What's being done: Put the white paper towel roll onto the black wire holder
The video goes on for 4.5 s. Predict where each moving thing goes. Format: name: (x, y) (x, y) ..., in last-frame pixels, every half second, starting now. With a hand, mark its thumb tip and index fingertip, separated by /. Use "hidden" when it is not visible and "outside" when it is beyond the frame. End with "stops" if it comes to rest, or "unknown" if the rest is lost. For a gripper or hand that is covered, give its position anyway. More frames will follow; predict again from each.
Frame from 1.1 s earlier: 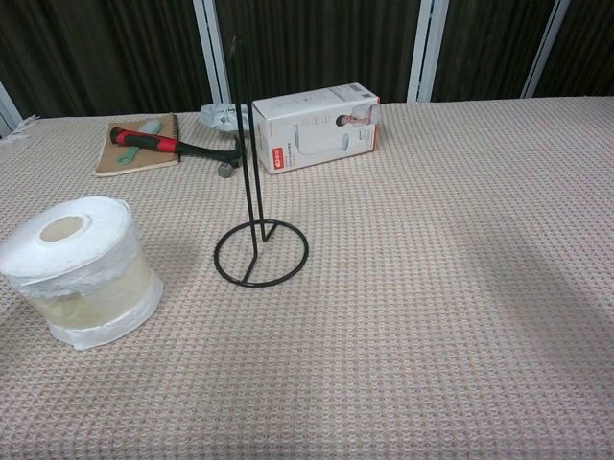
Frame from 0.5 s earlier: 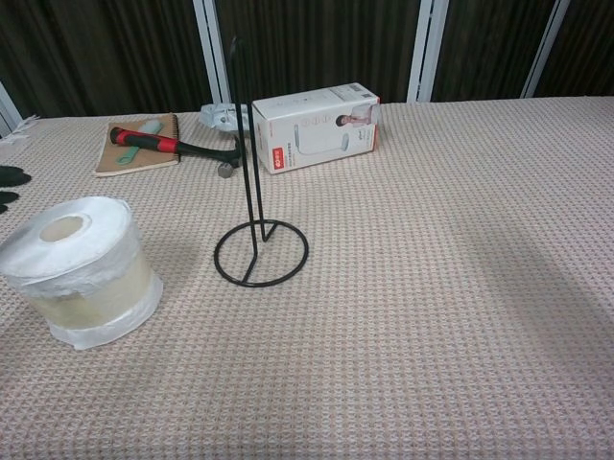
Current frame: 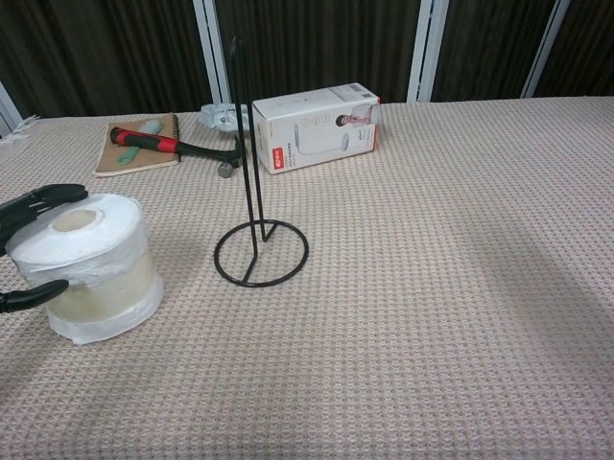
white paper towel roll: (87, 267) (91, 257) (40, 81) (82, 0) (213, 0) (242, 15) (246, 39) (241, 48) (240, 122) (247, 218)
black robot hand: (68, 284)/(87, 194) (86, 255)/(94, 190) (0, 75)/(19, 0) outside outside (244, 1)/(240, 0) (250, 4)/(245, 0) (246, 12)/(239, 0) (240, 22)/(232, 0) (235, 27)/(225, 0)

